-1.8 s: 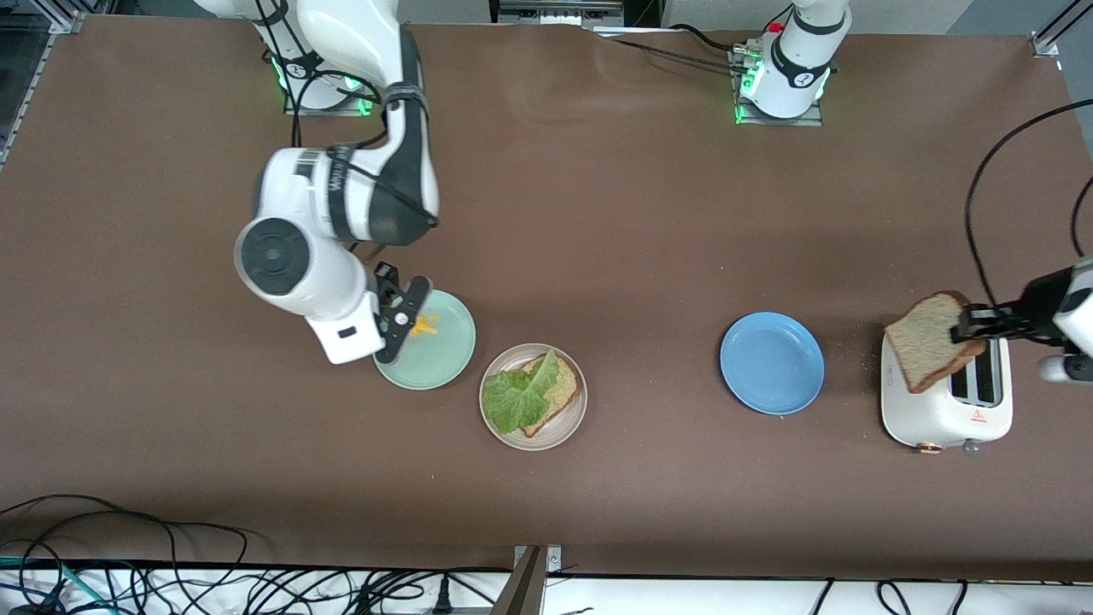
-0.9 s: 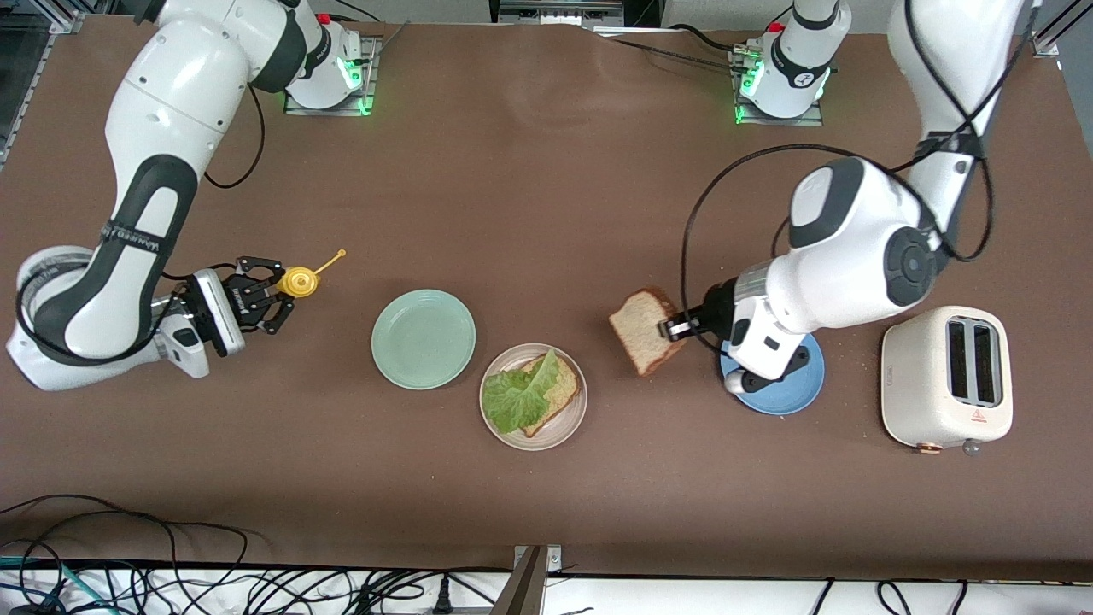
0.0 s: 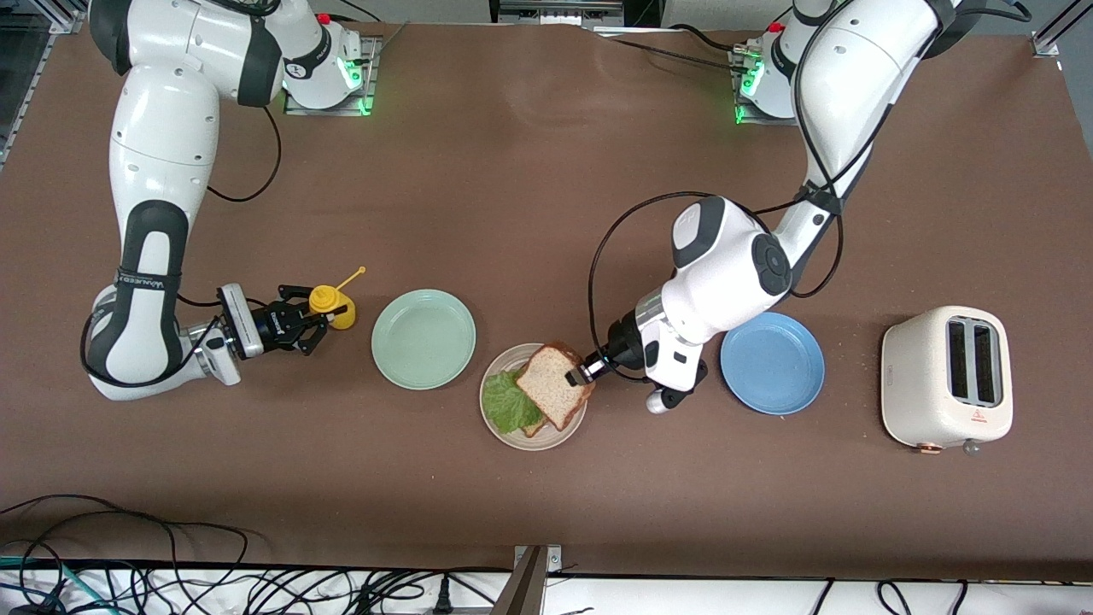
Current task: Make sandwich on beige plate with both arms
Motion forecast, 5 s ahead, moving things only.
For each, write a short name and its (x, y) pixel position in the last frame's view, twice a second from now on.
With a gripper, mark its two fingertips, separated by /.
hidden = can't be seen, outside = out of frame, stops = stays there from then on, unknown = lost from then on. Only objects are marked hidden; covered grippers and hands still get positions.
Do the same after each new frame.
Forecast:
bread slice: (553, 384) (540, 383) (536, 386) (529, 386) (527, 388) (534, 395) (537, 393) (540, 389) (543, 388) stops
robot's left gripper: (567, 379)/(571, 376) (550, 376)/(553, 374) (546, 379)/(549, 376) (539, 381)/(542, 379) (536, 383)/(539, 380) (547, 399)/(559, 387) (534, 394)/(559, 373) (532, 390)/(564, 366) (539, 387)/(570, 363) (538, 380)/(569, 357) (545, 380)/(576, 356)
robot's right gripper: (346, 305)/(344, 301) (344, 312)/(342, 308) (341, 325)/(331, 297) (308, 338)/(296, 294) (239, 345)/(235, 297) (208, 339)/(206, 289) (216, 337)/(217, 290) (171, 309)/(195, 263) (74, 252)/(139, 232) (70, 240)/(138, 234) (70, 244)/(133, 239)

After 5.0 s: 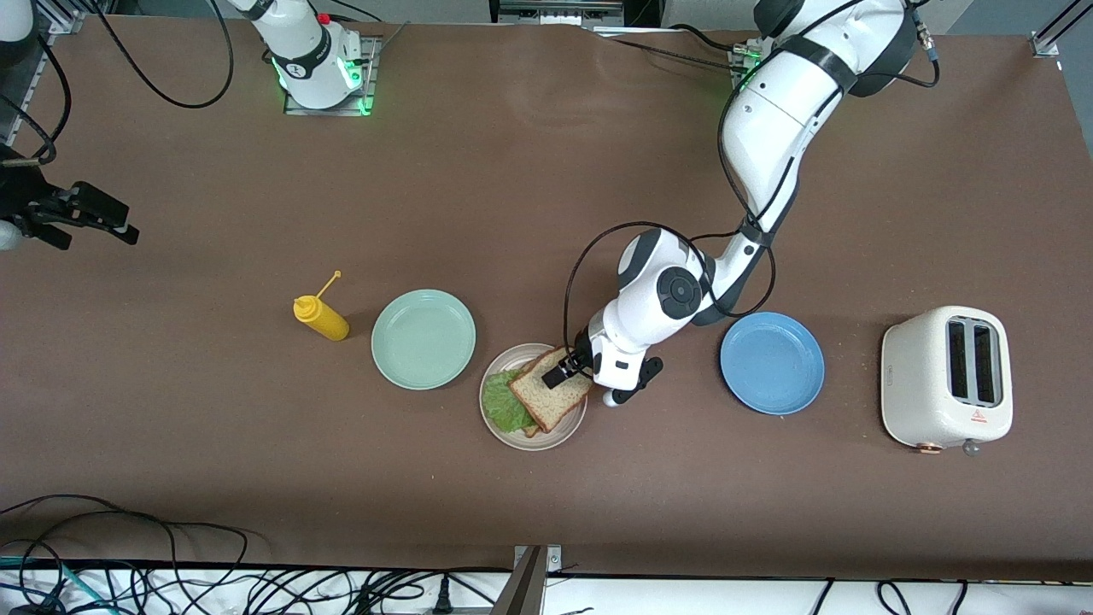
robot's left gripper: (545, 380)/(577, 356) (549, 364)/(584, 342) (558, 350)/(596, 329) (592, 358)/(632, 333) (676, 356)/(723, 333) (795, 338)/(854, 328) (880, 326)/(939, 325) (879, 331)/(939, 330) (880, 343)/(938, 348) (895, 341)/(955, 342) (891, 347)/(948, 345)
robot's right gripper: (70, 242)/(132, 238) (70, 215)/(141, 209) (70, 214)/(140, 208) (66, 219)/(136, 214) (65, 227)/(134, 222) (68, 230)/(137, 225) stops

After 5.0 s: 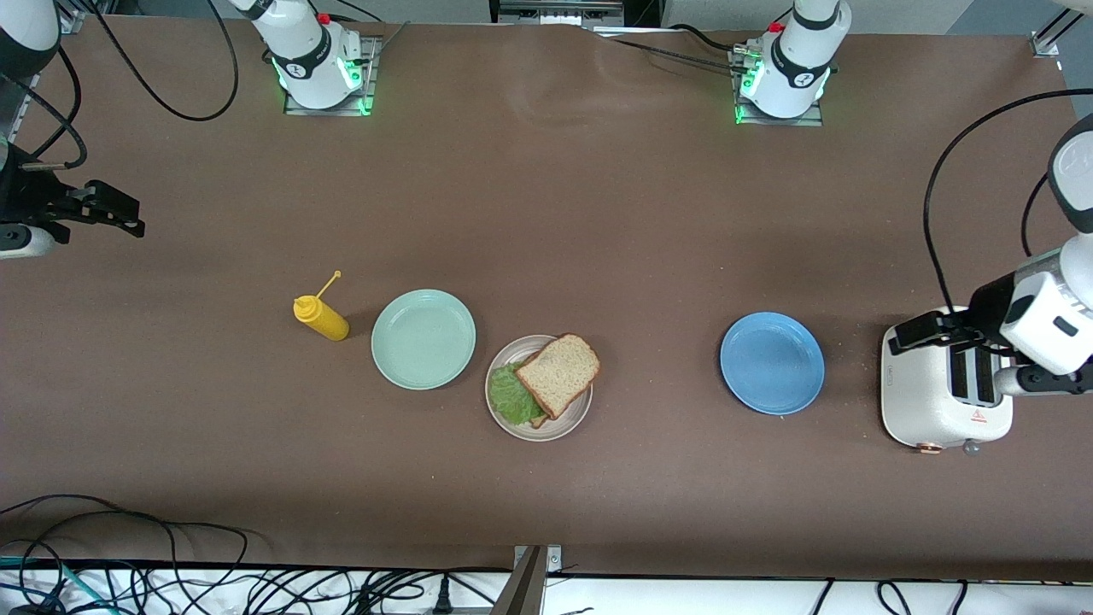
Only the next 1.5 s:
robot's left gripper: (894, 347)/(952, 345) (900, 346)/(961, 346) (920, 347)/(987, 346) (915, 345)/(982, 344)

